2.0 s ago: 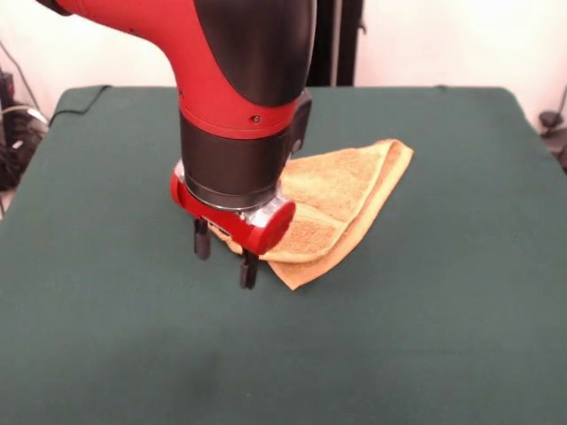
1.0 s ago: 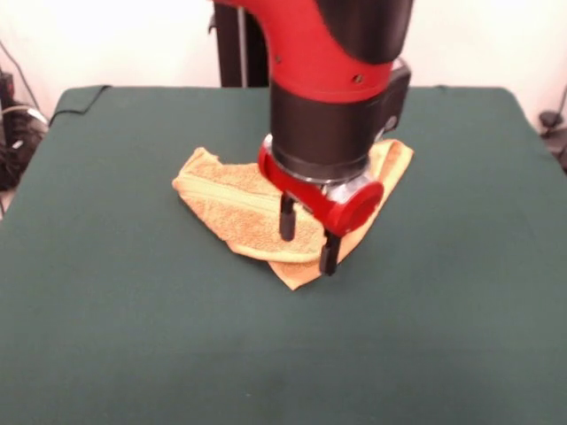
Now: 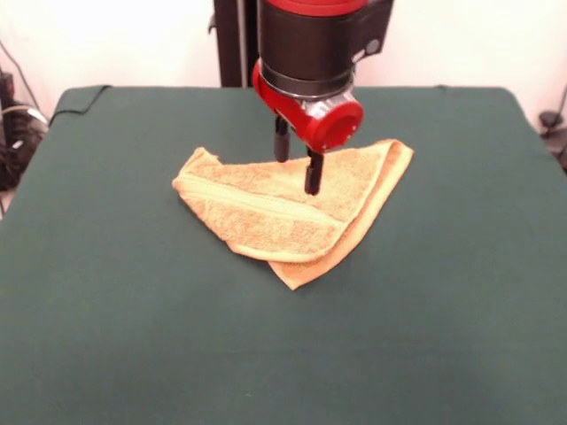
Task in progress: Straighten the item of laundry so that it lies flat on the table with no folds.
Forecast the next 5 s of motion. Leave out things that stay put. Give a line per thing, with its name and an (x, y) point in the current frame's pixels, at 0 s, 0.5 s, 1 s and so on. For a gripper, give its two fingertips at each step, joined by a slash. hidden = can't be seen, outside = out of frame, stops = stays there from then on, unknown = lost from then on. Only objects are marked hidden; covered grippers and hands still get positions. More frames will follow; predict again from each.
orange towel: (297, 204) (297, 204) (297, 204) (297, 204) (297, 204) (297, 206) (296, 207) (295, 208) (294, 206) (294, 192) (309, 179)
gripper: (304, 189)/(283, 165) (291, 193)/(272, 169) (289, 201)/(270, 177) (290, 227)/(272, 202) (293, 251)/(275, 226) (297, 269)/(281, 244) (297, 271)/(281, 247) (285, 258)/(285, 258) (284, 256)/(284, 256) (285, 200)/(285, 200) (282, 137)/(282, 137)

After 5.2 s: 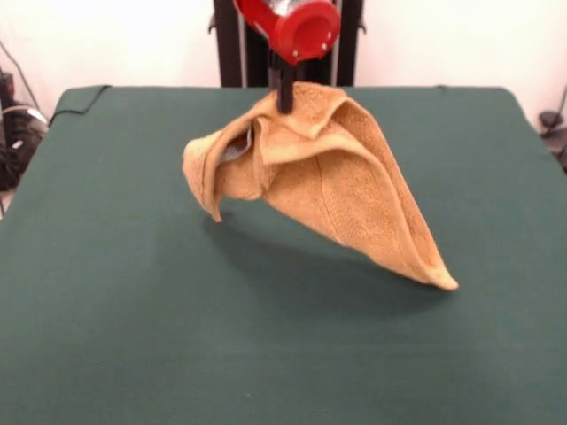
orange towel: (319, 175) (314, 170) (304, 194) (299, 198) (299, 197) (302, 192) (307, 180) (309, 170) (308, 170) (310, 172) (312, 173)
gripper: (282, 111)/(282, 111) (284, 84)/(284, 84) (276, 87)/(276, 87) (261, 96)/(261, 96) (261, 100)/(261, 100) (283, 83)/(283, 83) (291, 59)/(291, 59) (291, 47)/(291, 47) (292, 48)/(292, 48) (307, 56)/(307, 56) (321, 57)/(321, 57)

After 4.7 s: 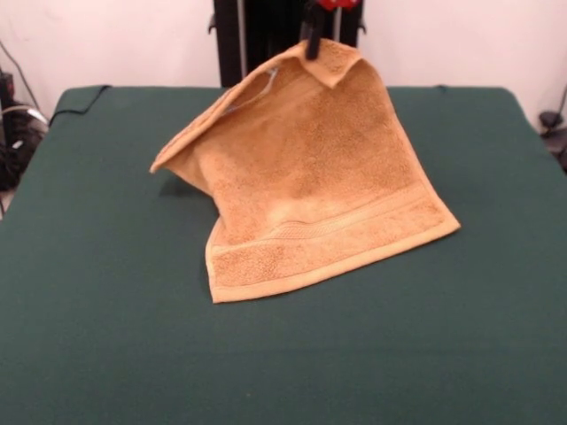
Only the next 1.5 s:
orange towel: (311, 174) (313, 173) (316, 167) (309, 141)
gripper: (310, 57)/(310, 57) (319, 57)/(319, 57) (316, 47)/(316, 47) (301, 16)/(301, 16)

